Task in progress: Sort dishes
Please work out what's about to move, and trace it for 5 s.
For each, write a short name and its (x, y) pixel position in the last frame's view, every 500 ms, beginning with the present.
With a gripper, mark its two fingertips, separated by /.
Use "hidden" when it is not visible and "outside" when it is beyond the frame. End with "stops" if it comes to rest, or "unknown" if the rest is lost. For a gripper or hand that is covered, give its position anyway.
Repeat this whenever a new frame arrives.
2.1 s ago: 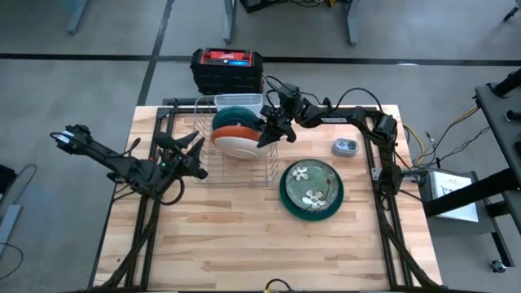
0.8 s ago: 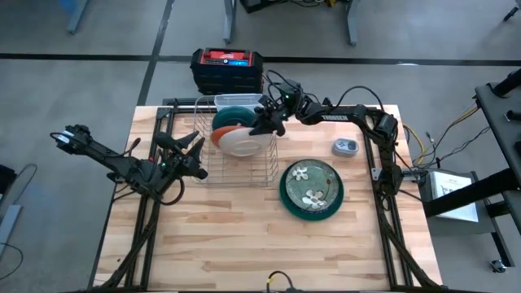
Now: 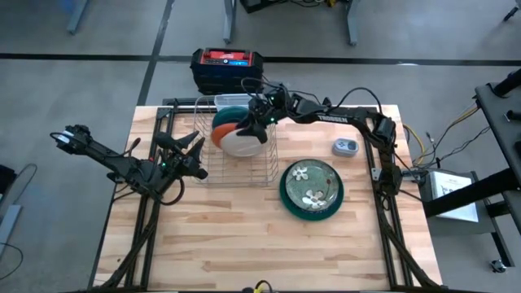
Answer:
robot's left gripper: (199, 132)/(204, 137) (199, 132)/(204, 137) (213, 144)/(217, 150) (215, 144)/(218, 150) (216, 143)/(219, 149) (218, 145)/(222, 151) (243, 171)/(244, 179) (278, 190)/(277, 197) (301, 202)/(298, 208) (302, 183)/(301, 189) (305, 181)/(304, 187)
robot's right gripper: (237, 134)/(236, 128) (236, 134)/(235, 125) (264, 131)/(265, 122) (295, 145)/(299, 136) (308, 179)/(308, 169) (311, 202)/(311, 191) (318, 215)/(317, 203) (326, 201)/(329, 190) (334, 197)/(338, 188) (330, 207)/(330, 196) (326, 207)/(326, 196)

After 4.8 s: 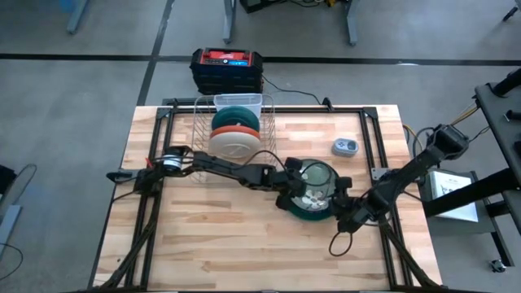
robot's left gripper: (304, 181)/(302, 187) (307, 182)/(305, 188) (313, 184)/(311, 190) (311, 186)/(308, 191) (308, 191)/(305, 196) (310, 191)/(308, 197) (309, 195)/(306, 200) (313, 197)/(310, 202) (315, 193)/(313, 198) (309, 194)/(308, 195) (303, 192)/(303, 192)
robot's right gripper: (328, 208)/(328, 198) (326, 203)/(326, 193) (330, 201)/(331, 193) (338, 194)/(343, 187) (340, 189)/(346, 184) (338, 186)/(347, 180) (338, 185)/(347, 179) stops

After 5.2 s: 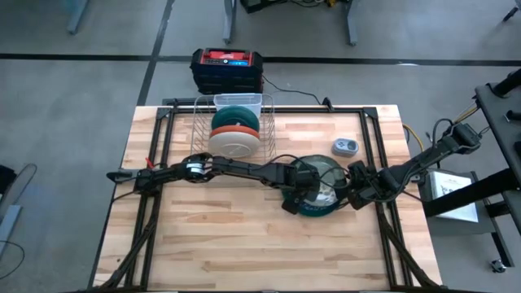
green floral plate: (318, 181) (320, 179) (319, 177) (319, 175) (319, 174) (319, 172) (321, 168) (321, 154) (309, 145) (282, 144) (261, 140)
robot's left gripper: (306, 192)/(306, 192) (310, 192)/(310, 192) (312, 192)/(312, 192) (316, 189)/(316, 189) (319, 184)/(319, 184) (315, 185)/(315, 185) (298, 185)/(298, 185) (269, 164)/(269, 164) (246, 144)/(246, 144) (230, 139)/(230, 139) (209, 134)/(209, 134)
robot's right gripper: (336, 180)/(345, 176) (335, 178)/(343, 175) (336, 170)/(339, 169) (336, 164)/(336, 164) (335, 161)/(335, 161) (336, 158)/(336, 158) (339, 153)/(339, 153) (341, 140)/(341, 140) (334, 134)/(334, 134) (306, 131)/(306, 131) (284, 127)/(284, 127)

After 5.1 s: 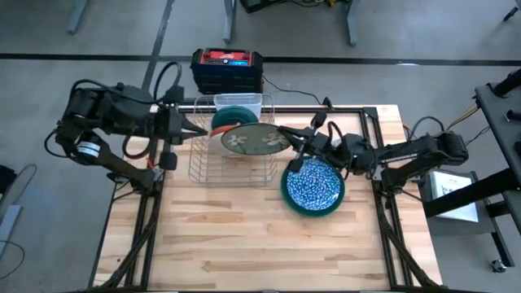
green floral plate: (256, 139) (247, 140) (239, 144) (233, 147) (233, 153) (233, 154) (233, 151) (233, 151) (232, 154) stops
robot's left gripper: (206, 133)/(206, 133) (186, 123)/(186, 123) (173, 118)/(173, 118) (172, 121)/(172, 121) (169, 121)/(169, 121) (167, 121)/(167, 121) (167, 121)/(167, 121) (170, 123)/(170, 123) stops
robot's right gripper: (281, 127)/(281, 127) (269, 129)/(269, 129) (258, 134)/(258, 134) (250, 138)/(250, 138) (249, 142)/(249, 142) (248, 143)/(248, 143) (246, 142)/(246, 142) (246, 143)/(246, 143) (246, 146)/(246, 145) stops

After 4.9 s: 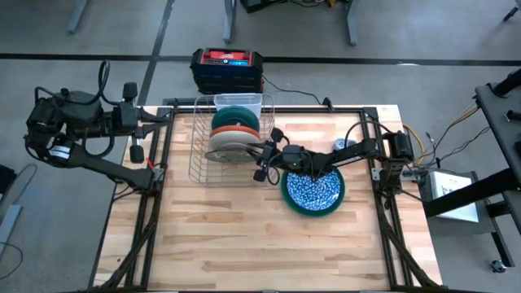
green floral plate: (232, 155) (232, 158) (233, 159) (233, 159) (232, 158) (231, 157) (230, 154) (230, 152) (229, 153) (229, 160) (231, 166)
robot's right gripper: (246, 149)/(248, 144) (246, 152)/(250, 144) (248, 155)/(252, 146) (247, 156)/(252, 146) (244, 155)/(252, 142) (242, 152)/(249, 138) (242, 148)/(247, 138) (243, 142)/(244, 141) (245, 143)/(245, 143) (245, 149)/(245, 149) (248, 157)/(248, 156)

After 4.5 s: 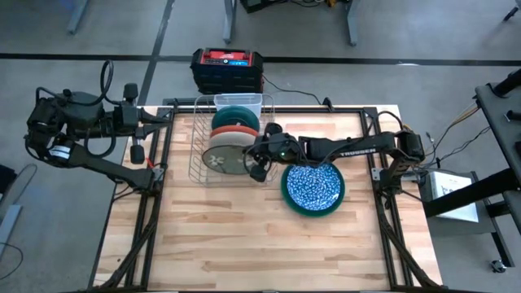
green floral plate: (229, 160) (231, 166) (232, 172) stops
blue patterned plate: (313, 185) (313, 185) (313, 185) (313, 185) (313, 185) (313, 185) (313, 185) (313, 185) (313, 185) (315, 194) (316, 203)
dark green plate: (313, 186) (313, 186) (313, 186) (313, 186) (313, 186) (313, 186) (313, 186) (313, 186) (313, 186) (314, 194) (316, 201)
robot's left gripper: (173, 123)/(173, 123) (173, 123)/(173, 123) (175, 124)/(175, 124) (177, 125)/(177, 125) (178, 125)/(178, 125) (191, 132)/(191, 132) (209, 141)/(209, 141) (241, 167)/(241, 167) (273, 190)/(273, 190) (287, 196)/(287, 196) (287, 200)/(287, 200)
robot's right gripper: (245, 149)/(245, 149) (248, 157)/(248, 156) (245, 165)/(246, 160) (243, 168)/(245, 158) (252, 166)/(254, 154) (284, 167)/(288, 154) (317, 175)/(323, 166) (325, 177)/(333, 170) (328, 190)/(334, 183) (313, 196)/(318, 188) (316, 208)/(318, 204)

